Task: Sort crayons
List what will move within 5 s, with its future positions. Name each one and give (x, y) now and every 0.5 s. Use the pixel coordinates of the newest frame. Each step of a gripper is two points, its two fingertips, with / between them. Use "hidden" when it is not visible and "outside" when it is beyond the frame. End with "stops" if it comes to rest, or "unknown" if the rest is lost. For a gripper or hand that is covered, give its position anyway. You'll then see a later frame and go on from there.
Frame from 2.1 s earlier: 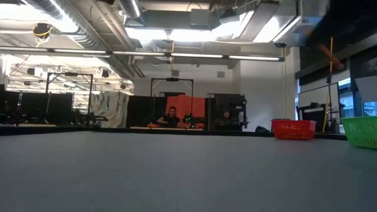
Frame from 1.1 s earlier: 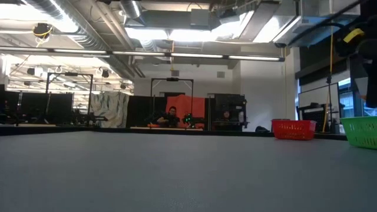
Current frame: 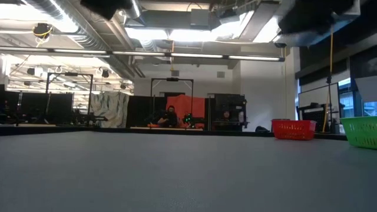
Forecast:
robot's left gripper: (132, 3)/outside (23, 35)/outside outside outside outside outside outside (32, 34)/(31, 34) outside outside outside
robot's right gripper: (280, 27)/(279, 36) outside outside outside outside outside outside outside outside outside outside

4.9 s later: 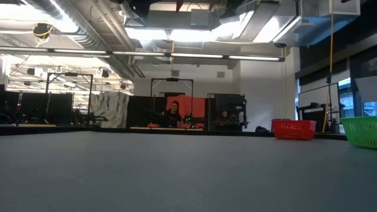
red crayon: (180, 2) (172, 2) hidden hidden hidden hidden hidden hidden hidden hidden hidden
robot's left gripper: outside outside outside outside outside outside outside (65, 80)/(46, 75) outside outside outside
robot's right gripper: outside outside outside outside outside outside (283, 32)/(275, 38) (223, 59)/(220, 59) (212, 57)/(209, 59) stops

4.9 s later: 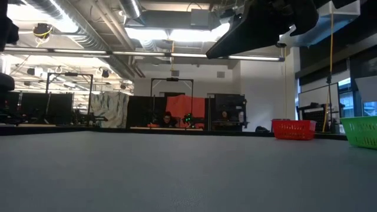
yellow crayon: hidden (8, 140) (117, 15) (178, 7) (183, 5) (211, 12) (297, 25) (295, 60) (294, 93) (299, 112) hidden
robot's left gripper: outside outside (120, 16)/(119, 16) (187, 2)/(187, 2) outside outside outside outside stops
robot's right gripper: (211, 56)/(208, 57) (209, 48)/(206, 51) outside/(209, 10) outside outside outside (284, 28)/(283, 28) (287, 67)/(288, 67) (288, 93)/(289, 93) (291, 113)/(294, 112) (283, 102)/(290, 100)

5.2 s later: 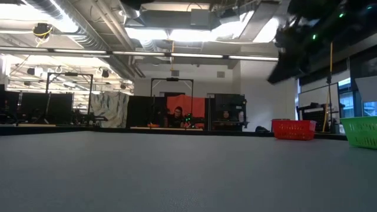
orange crayon: hidden hidden hidden hidden hidden hidden hidden (181, 6) (192, 6) (202, 6) (276, 37)
robot's left gripper: outside (132, 37)/(114, 27) outside outside outside outside outside outside outside outside outside
robot's right gripper: (268, 82)/(272, 85) (250, 10)/(245, 22) (243, 1)/(237, 13) outside/(237, 10) outside/(237, 10) outside/(238, 8) outside/(231, 14) outside/(206, 17) outside/(166, 8) (181, 2)/(181, 4) (269, 28)/(268, 29)

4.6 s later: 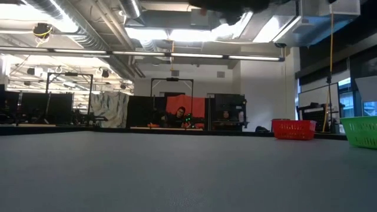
orange crayon: (204, 6) (294, 45) (347, 75) (371, 96) hidden hidden hidden hidden hidden hidden hidden
robot's left gripper: outside outside outside outside outside (67, 47)/(33, 35) outside outside outside outside outside
robot's right gripper: outside (290, 44)/(289, 45) outside outside (301, 67)/(301, 70) (237, 21)/(236, 27) (233, 30)/(231, 33) (223, 32)/(222, 34) stops

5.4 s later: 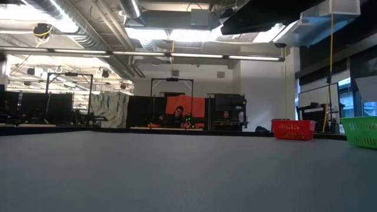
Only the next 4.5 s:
yellow crayon: hidden (57, 5) (160, 5) (164, 4) (180, 5) (215, 35) (250, 65) (277, 89) hidden hidden
robot's right gripper: (224, 28)/(222, 33) outside/(216, 13) outside outside outside (224, 21)/(224, 21) (263, 65)/(263, 65) (275, 89)/(276, 88) (283, 108)/(286, 105) (263, 101)/(269, 96)

